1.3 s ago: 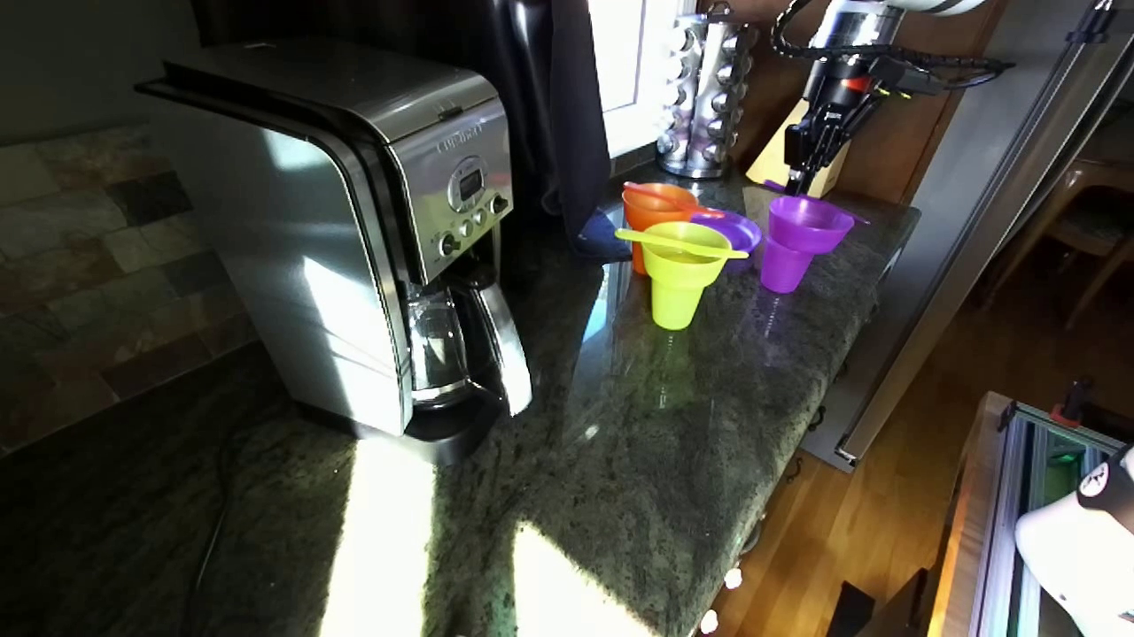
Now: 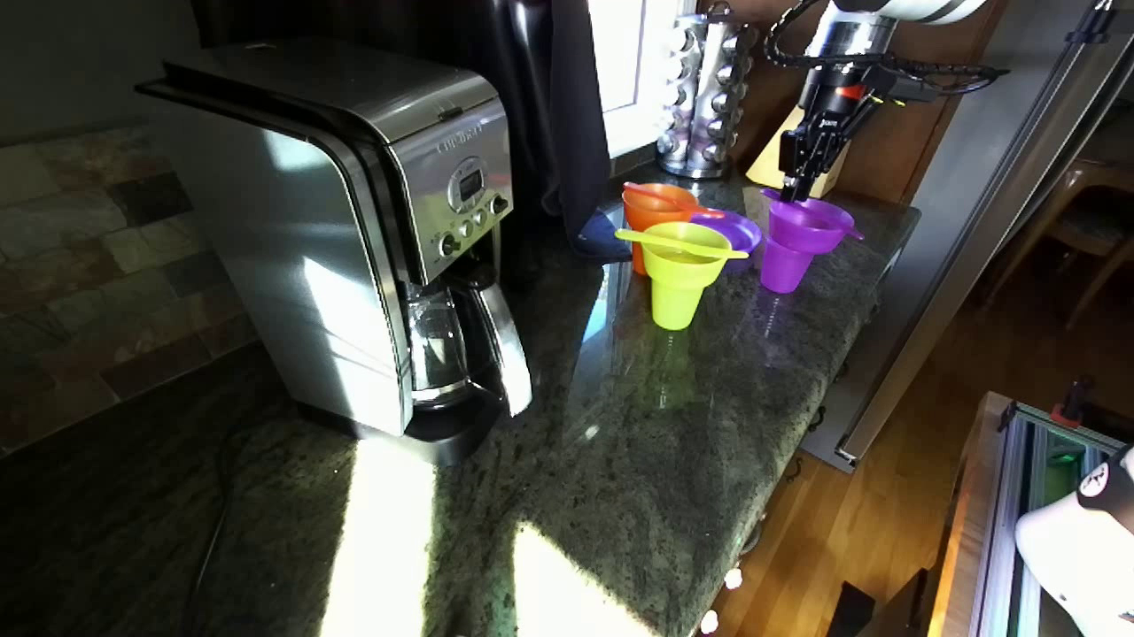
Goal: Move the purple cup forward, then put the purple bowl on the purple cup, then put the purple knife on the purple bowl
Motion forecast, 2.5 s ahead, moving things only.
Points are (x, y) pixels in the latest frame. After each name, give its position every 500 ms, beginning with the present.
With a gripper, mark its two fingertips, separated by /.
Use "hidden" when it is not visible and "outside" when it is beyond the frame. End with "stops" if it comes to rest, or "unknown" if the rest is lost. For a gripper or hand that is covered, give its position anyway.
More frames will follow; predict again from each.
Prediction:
gripper: (799, 201)/(788, 202) (809, 193)/(781, 197) (811, 181)/(779, 186) (825, 167)/(794, 170) (839, 152)/(807, 156) (856, 140)/(821, 146)

